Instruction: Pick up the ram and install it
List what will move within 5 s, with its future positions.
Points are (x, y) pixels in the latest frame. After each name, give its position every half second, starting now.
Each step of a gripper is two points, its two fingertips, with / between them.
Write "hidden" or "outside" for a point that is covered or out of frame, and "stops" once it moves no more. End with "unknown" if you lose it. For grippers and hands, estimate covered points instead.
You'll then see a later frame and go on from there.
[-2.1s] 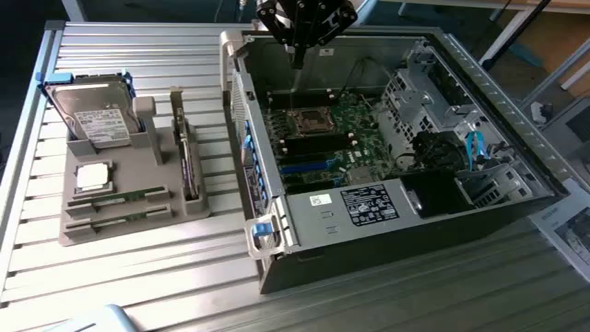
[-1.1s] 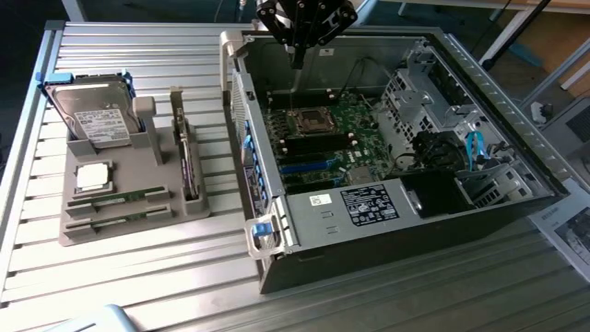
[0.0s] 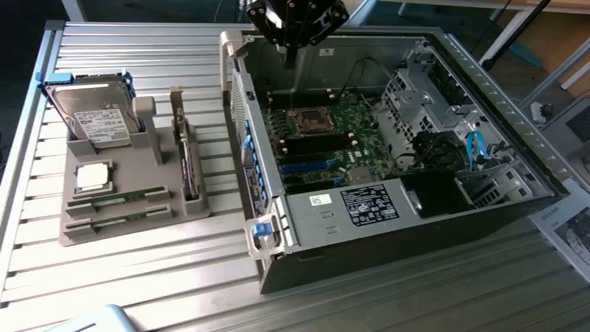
black robot gripper: (287, 68)/(292, 68) (275, 69)/(280, 69) (263, 70)/(268, 70) (251, 70)/(256, 70) (236, 71)/(242, 71) (221, 71)/(227, 71) (206, 72)/(212, 72) (188, 72)/(195, 72) (170, 73)/(176, 73) (151, 73)/(158, 73) (136, 74)/(143, 74)

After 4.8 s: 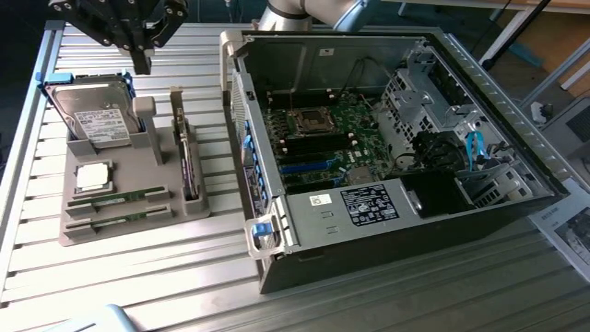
black robot gripper: (140, 74)/(147, 74) (131, 74)/(137, 74) (121, 75)/(128, 75) (112, 75)/(118, 75) (104, 76)/(111, 76) (103, 81)/(110, 81) (101, 93)/(108, 93) (100, 101)/(107, 100) stops

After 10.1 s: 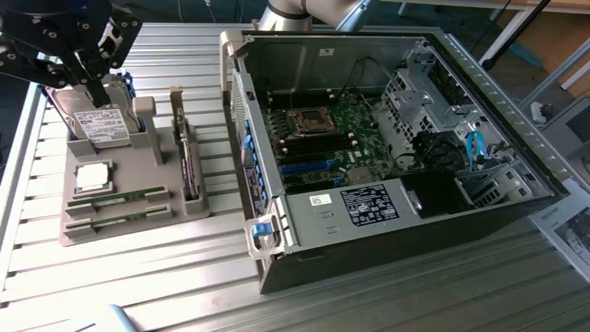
black robot gripper: (99, 106)/(104, 103) (98, 106)/(103, 103) (97, 106)/(103, 103) (97, 106)/(102, 103) (96, 106)/(101, 103) (95, 106)/(99, 104) (94, 107)/(98, 104) (93, 108)/(96, 104) (91, 108)/(94, 105) stops

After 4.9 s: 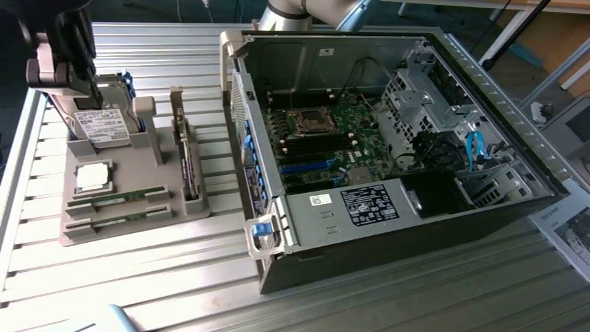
black robot gripper: (89, 109)/(91, 105) (89, 109)/(91, 105) (88, 109)/(90, 105) (88, 109)/(90, 105) (90, 110)/(92, 106) (90, 110)/(92, 106) (90, 111)/(92, 107) (90, 113)/(92, 110) (90, 116)/(91, 112) (92, 121)/(92, 117) (94, 129)/(94, 125)

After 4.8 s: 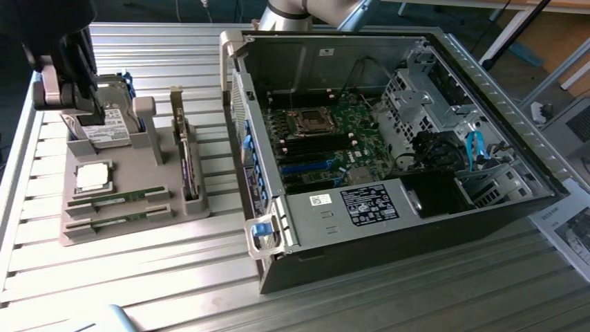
black robot gripper: (93, 125)/(93, 122) (95, 134)/(95, 130) (97, 141)/(97, 138) (98, 146)/(98, 143) (100, 150)/(100, 147) (100, 151)/(100, 148) (101, 154)/(101, 151) (103, 160)/(103, 156) (105, 166)/(105, 162) (107, 172)/(107, 168) (109, 176)/(109, 172)

